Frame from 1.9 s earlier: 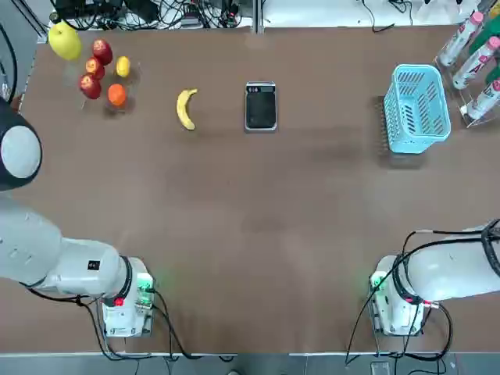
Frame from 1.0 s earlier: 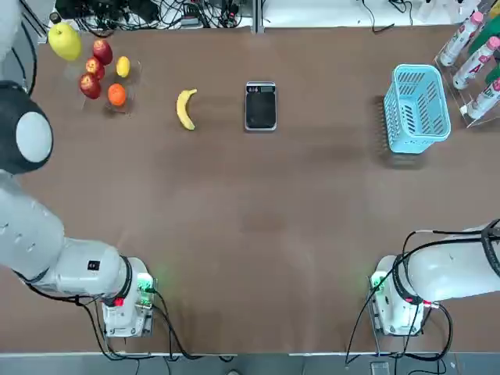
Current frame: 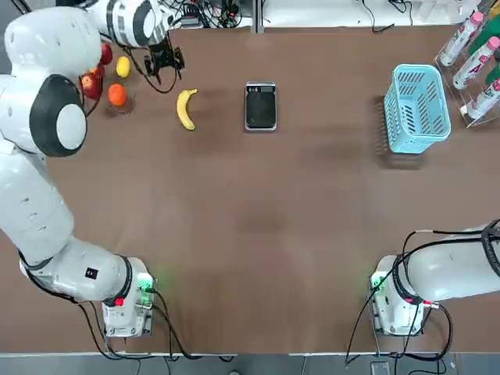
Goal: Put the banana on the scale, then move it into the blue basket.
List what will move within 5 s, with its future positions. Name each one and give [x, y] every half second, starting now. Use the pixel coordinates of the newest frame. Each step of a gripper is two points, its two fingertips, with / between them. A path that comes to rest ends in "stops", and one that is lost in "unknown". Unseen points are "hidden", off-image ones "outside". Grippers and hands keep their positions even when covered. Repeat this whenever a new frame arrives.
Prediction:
yellow banana: [184, 109] [184, 109] [184, 109] [184, 109] [183, 100] [199, 95] [227, 94] [255, 92] [260, 99] [260, 104] [260, 104]
left gripper: [159, 84]/[180, 79] [166, 97]/[187, 91] [170, 108]/[189, 102] [173, 116]/[190, 111] [173, 104]/[186, 100] [190, 99]/[202, 95] [219, 98]/[230, 94] [247, 97]/[258, 92] [251, 104]/[265, 98] [231, 98]/[247, 93] [182, 72]/[203, 68]
right gripper: [427, 3]/[459, 3] [427, 3]/[459, 3] [427, 3]/[459, 3] [427, 3]/[459, 3] [427, 3]/[459, 3] [425, 4]/[457, 4] [423, 6]/[454, 7] [421, 8]/[451, 9] [424, 5]/[455, 6] [408, 6]/[439, 6] [361, 14]/[389, 12]

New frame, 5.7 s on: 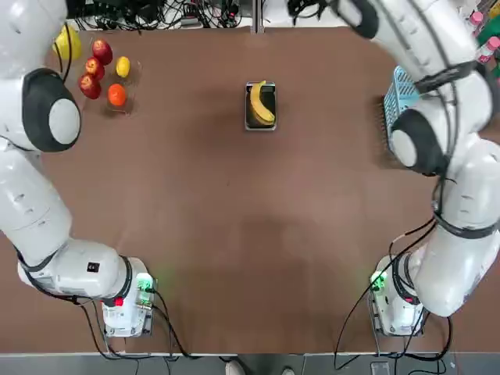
yellow banana: [260, 104] [260, 104] [260, 104] [260, 104] [269, 88] [318, 49] [389, 43] [432, 84] [423, 94] hidden hidden
right gripper: [295, 24]/[319, 20] [249, 80]/[268, 79] [248, 97]/[266, 95] [249, 103]/[263, 101] [259, 87]/[271, 85] [308, 48]/[320, 45] [377, 41]/[389, 38] [420, 80]/[433, 78] [412, 90]/[425, 87] [405, 70]/[427, 68] [407, 26]/[431, 24]

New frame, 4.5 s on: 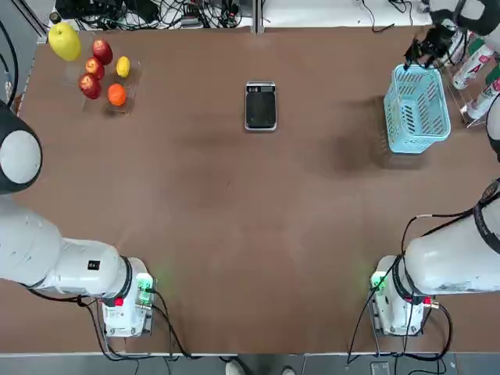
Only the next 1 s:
right gripper: [405, 70]/[427, 68] [407, 26]/[431, 24] [435, 9]/[463, 7]

